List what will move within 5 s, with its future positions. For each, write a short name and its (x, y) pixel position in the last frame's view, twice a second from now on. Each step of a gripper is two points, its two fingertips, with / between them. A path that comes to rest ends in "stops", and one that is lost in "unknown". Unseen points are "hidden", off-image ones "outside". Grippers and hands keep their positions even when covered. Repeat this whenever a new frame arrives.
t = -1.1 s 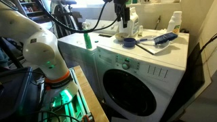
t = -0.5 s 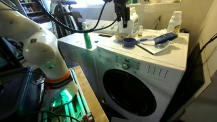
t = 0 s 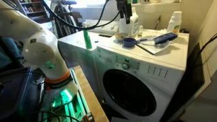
gripper: (128, 24)/(123, 19) (136, 23)/(130, 21) (140, 25)/(134, 23) (126, 23)/(119, 20) (111, 24)/(104, 23) (102, 28)/(95, 28) (102, 29)/(94, 30) (103, 28)/(96, 28) (102, 32)/(95, 33) (101, 35)/(95, 35) (98, 38)/(92, 38)

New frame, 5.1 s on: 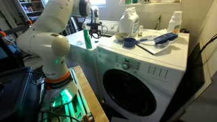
small teal cap: (97, 42) (97, 42) (96, 42) (96, 41) (98, 39) (102, 26) (106, 22) (109, 21) (114, 29) (121, 40) (124, 39)
gripper: (98, 39)/(92, 38) (98, 41)/(92, 40) (99, 41)/(92, 41) (99, 41)/(94, 41) (99, 39)/(96, 40) (105, 24)/(102, 26) (105, 20)/(102, 22) (112, 19)/(108, 21) (116, 29)/(113, 30) (122, 40)/(121, 41) (124, 35)/(123, 35)

